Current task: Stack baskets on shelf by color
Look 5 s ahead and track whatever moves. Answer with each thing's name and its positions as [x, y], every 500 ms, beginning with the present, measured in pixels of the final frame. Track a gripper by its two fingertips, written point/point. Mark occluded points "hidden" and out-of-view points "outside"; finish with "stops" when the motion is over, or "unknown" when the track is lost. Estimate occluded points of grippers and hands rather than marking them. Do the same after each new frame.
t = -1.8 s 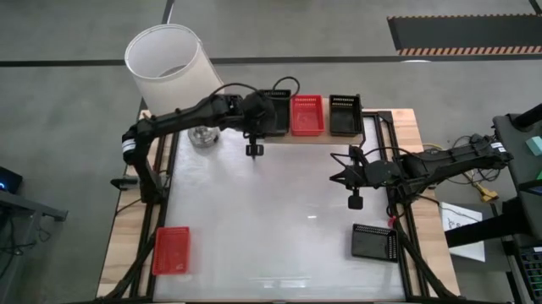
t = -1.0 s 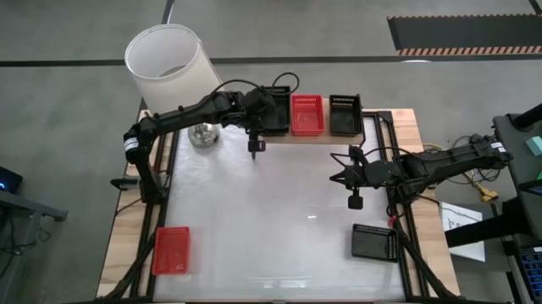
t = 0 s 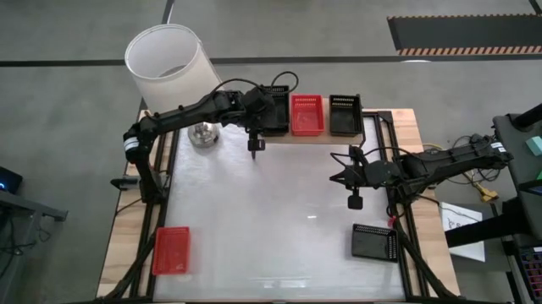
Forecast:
robot's left gripper: [268, 126]/[268, 126] [268, 124]/[268, 128] [261, 125]/[261, 133] [268, 172]/[266, 181] [266, 186]/[264, 196] [256, 167]/[257, 177] [250, 168]/[251, 177] stops
robot's right gripper: [329, 179]/[329, 179] [329, 179]/[329, 179] [329, 180]/[329, 180] [328, 187]/[328, 187] [330, 200]/[330, 200] [326, 227]/[326, 227] [344, 248]/[344, 248] [346, 257]/[352, 254] [343, 258]/[354, 252] [345, 255]/[356, 250] [351, 250]/[355, 248]

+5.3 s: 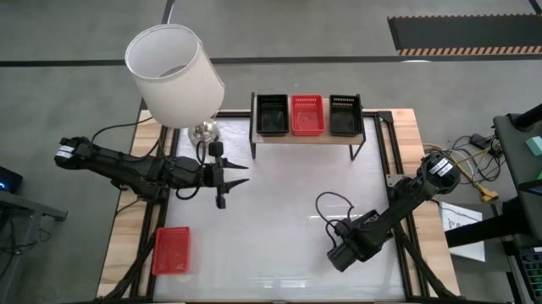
black plastic basket: [369, 231] [306, 225] [310, 160] [315, 107] [337, 103] [347, 106] [346, 111] stops
robot's left gripper: [248, 168]/[249, 178] [248, 168]/[249, 178] [248, 169]/[249, 178] [248, 169]/[248, 178] [248, 169]/[248, 178] [248, 169]/[248, 179] [248, 169]/[248, 179] [248, 170]/[248, 179] [248, 170]/[248, 179] [248, 169]/[249, 178] [252, 193]/[254, 200]
robot's right gripper: [353, 251]/[353, 251] [324, 245]/[324, 245] [325, 183]/[325, 183] [326, 132]/[326, 132] [345, 118]/[345, 118] [355, 125]/[355, 125] [352, 129]/[352, 129] [351, 130]/[351, 128] [351, 128]/[351, 124] [346, 138]/[346, 136] [322, 162]/[322, 162]

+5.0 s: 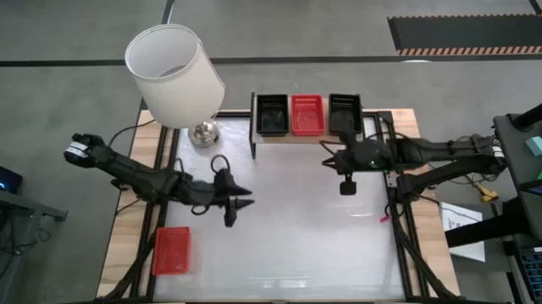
red plastic basket: [171, 250] [171, 250] [171, 250] [171, 250] [178, 247] [211, 235] [244, 223] [257, 217] [266, 212] [264, 208] [266, 202]
robot's left gripper: [252, 193]/[254, 200] [210, 235]/[216, 238] [184, 241]/[191, 244] [185, 240]/[192, 243] [187, 241]/[190, 242] [198, 248]/[198, 248] [240, 239]/[240, 239] [258, 232]/[258, 232] [261, 226]/[261, 226] [264, 225]/[264, 225] [271, 218]/[266, 226]
robot's right gripper: [322, 162]/[322, 162] [318, 170]/[318, 170] [319, 171]/[319, 171] [319, 172]/[319, 172] [320, 172]/[320, 172] [319, 179]/[319, 179] [308, 206]/[305, 199] [287, 216]/[281, 206] [279, 223]/[272, 214] [278, 221]/[276, 218] [278, 219]/[278, 219]

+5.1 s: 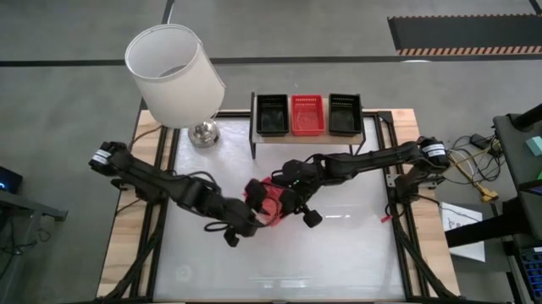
red plastic basket: [267, 201] [286, 157] [305, 113] [309, 106] [308, 109] [308, 113] stops
robot's left gripper: [270, 215]/[265, 224] [260, 206]/[256, 216] [254, 199]/[252, 209] [252, 197]/[250, 207] [252, 197]/[250, 208] [252, 197]/[250, 208] [252, 198]/[249, 208] [229, 193]/[229, 194] [212, 186]/[212, 186] [203, 182]/[203, 182] [209, 186]/[209, 186]
robot's right gripper: [280, 218]/[279, 218] [282, 191]/[282, 191] [301, 130]/[301, 130] [305, 122]/[305, 122] [303, 126]/[303, 126] [305, 128]/[305, 128] [309, 130]/[309, 124] [308, 155]/[308, 155] [329, 162]/[329, 161] [343, 166]/[343, 165] [347, 173]/[347, 172]

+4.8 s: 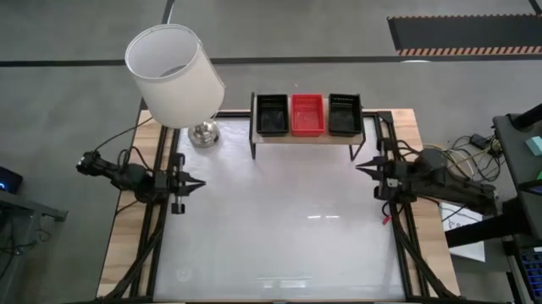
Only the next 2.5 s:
robot's right gripper: [348, 169]/[348, 169] [343, 181]/[343, 180] stops

